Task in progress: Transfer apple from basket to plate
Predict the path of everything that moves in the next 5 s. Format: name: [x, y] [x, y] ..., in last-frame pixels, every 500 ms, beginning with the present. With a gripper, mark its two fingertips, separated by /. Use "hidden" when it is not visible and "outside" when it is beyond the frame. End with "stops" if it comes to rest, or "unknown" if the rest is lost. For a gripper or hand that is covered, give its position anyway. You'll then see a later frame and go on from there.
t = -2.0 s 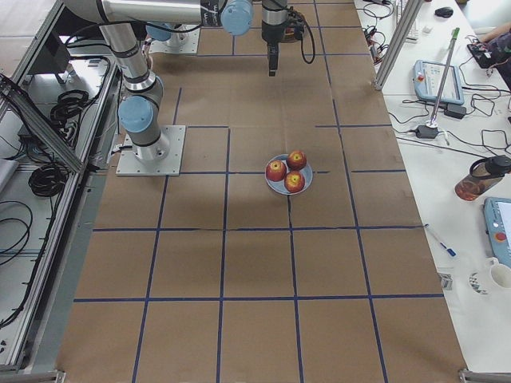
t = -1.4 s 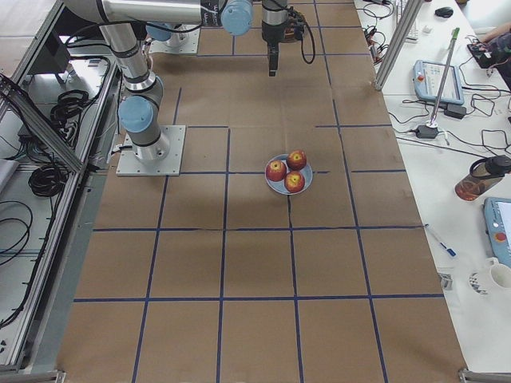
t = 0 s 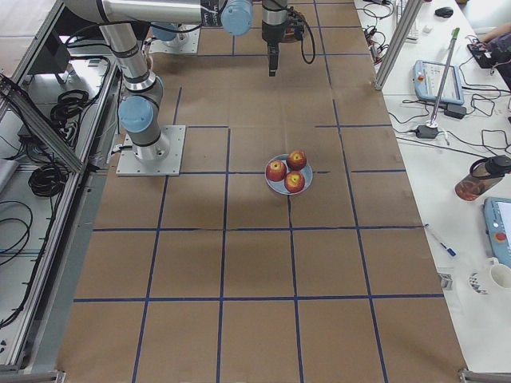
robot's left gripper: outside outside/[275, 2] [284, 6]/[279, 14] [288, 12]/[284, 20] [288, 18]/[285, 26] [286, 25]/[283, 33] [286, 26]/[284, 31] [287, 27]/[287, 32] [285, 58]/[286, 65] [282, 77]/[282, 84] [280, 81]/[281, 88]

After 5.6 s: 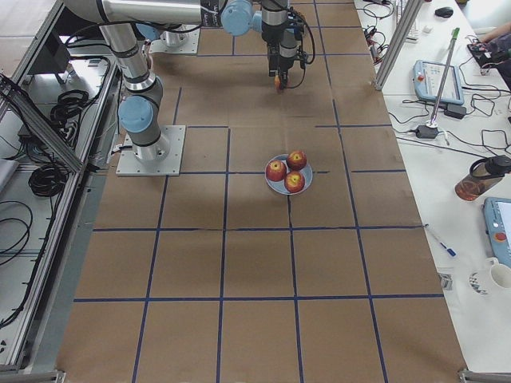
robot's left gripper: [281, 82]/[281, 90] [282, 77]/[283, 89] [286, 57]/[287, 69] [279, 11]/[279, 22] outside/[266, 1] outside/[265, 0] stops
robot's right gripper: [271, 60]/[272, 76] [271, 60]/[272, 76] [271, 60]/[272, 76] [271, 59]/[272, 75] [278, 51]/[278, 67] [284, 38]/[284, 52] [282, 47]/[282, 60] [283, 63]/[283, 76] [285, 75]/[285, 87] [284, 80]/[284, 91] [287, 80]/[287, 87]

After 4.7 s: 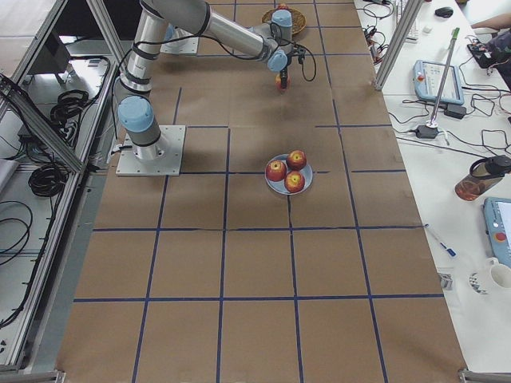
red-yellow apple: [282, 81] [289, 90] [295, 99] [298, 117] [296, 145] [294, 160] [292, 161] stops
robot's right gripper: [284, 82]/[284, 90] [290, 74]/[290, 82] [297, 86]/[298, 94] [298, 124]/[303, 133] [293, 151]/[299, 162] [293, 159]/[298, 169] [291, 161]/[297, 171] [291, 154]/[301, 171] [292, 139]/[302, 156] [288, 99]/[295, 116] [277, 67]/[280, 84]

